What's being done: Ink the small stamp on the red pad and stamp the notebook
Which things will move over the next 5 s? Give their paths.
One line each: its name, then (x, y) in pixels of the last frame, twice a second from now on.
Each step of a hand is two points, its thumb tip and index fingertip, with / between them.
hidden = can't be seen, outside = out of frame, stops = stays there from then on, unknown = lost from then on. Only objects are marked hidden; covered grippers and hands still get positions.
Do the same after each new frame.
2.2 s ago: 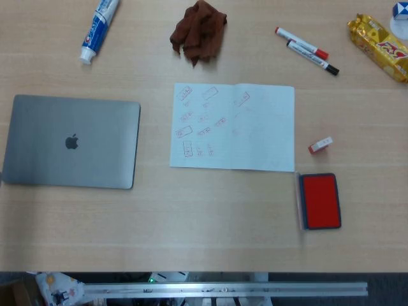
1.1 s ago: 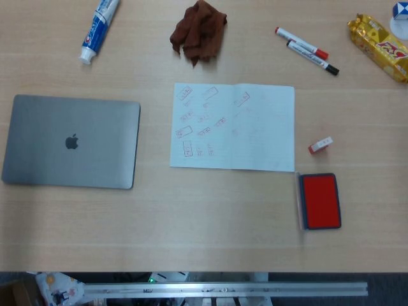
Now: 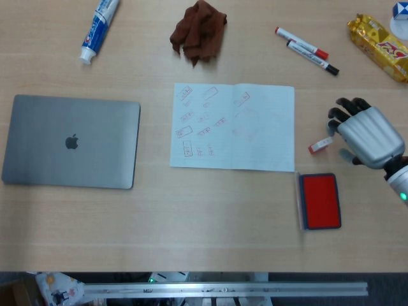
small red and white stamp: (321, 145) (321, 145) (321, 145) (319, 145) (319, 146) (324, 158) (328, 177) (323, 185) (322, 187) (322, 180) (324, 167)
robot hand: (341, 152)/(331, 133) (334, 151)/(323, 134) (329, 150)/(318, 135) (325, 149)/(316, 135) (323, 149)/(315, 137) (328, 159)/(319, 148) (331, 178)/(321, 168) (327, 187)/(317, 177) (325, 189)/(315, 180) (327, 182)/(318, 172) (331, 170)/(323, 159)

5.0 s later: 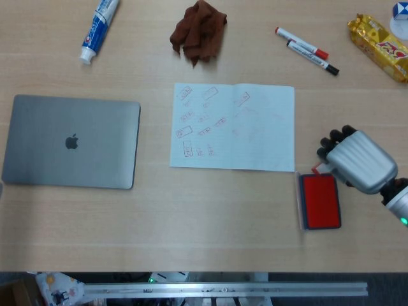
small red and white stamp: (324, 167) (306, 154) (284, 154) (280, 157) (282, 157) (285, 153) (287, 137) (283, 140) stops
robot hand: (331, 170)/(323, 159) (311, 156)/(303, 144) (289, 157)/(280, 145) (285, 160)/(275, 148) (286, 159)/(276, 147) (289, 155)/(279, 143) (291, 139)/(282, 128) (288, 143)/(278, 130) stops

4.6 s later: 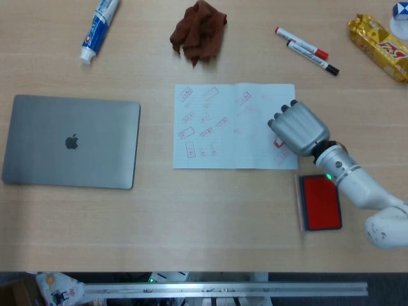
small red and white stamp: (283, 140) (283, 140) (288, 130) (290, 120) (284, 120) (281, 120) (281, 120) (279, 120) (278, 120) (278, 121) (293, 125)
robot hand: (286, 142)/(276, 130) (286, 142)/(276, 130) (292, 132)/(283, 120) (293, 122)/(284, 109) (287, 122)/(278, 109) (285, 122)/(275, 110) (284, 122)/(275, 110) (283, 123)/(273, 111) (282, 123)/(272, 110) (282, 123)/(273, 110) (297, 126)/(288, 114)

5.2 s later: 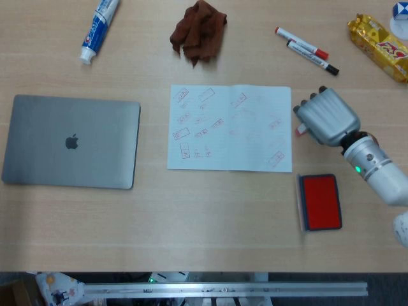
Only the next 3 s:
small red and white stamp: (305, 128) (315, 136) stops
robot hand: (310, 129)/(301, 117) (319, 138)/(310, 126) (319, 142)/(309, 129) (319, 143)/(309, 128) (319, 139)/(308, 124) (331, 128)/(323, 113) (363, 106)/(358, 94)

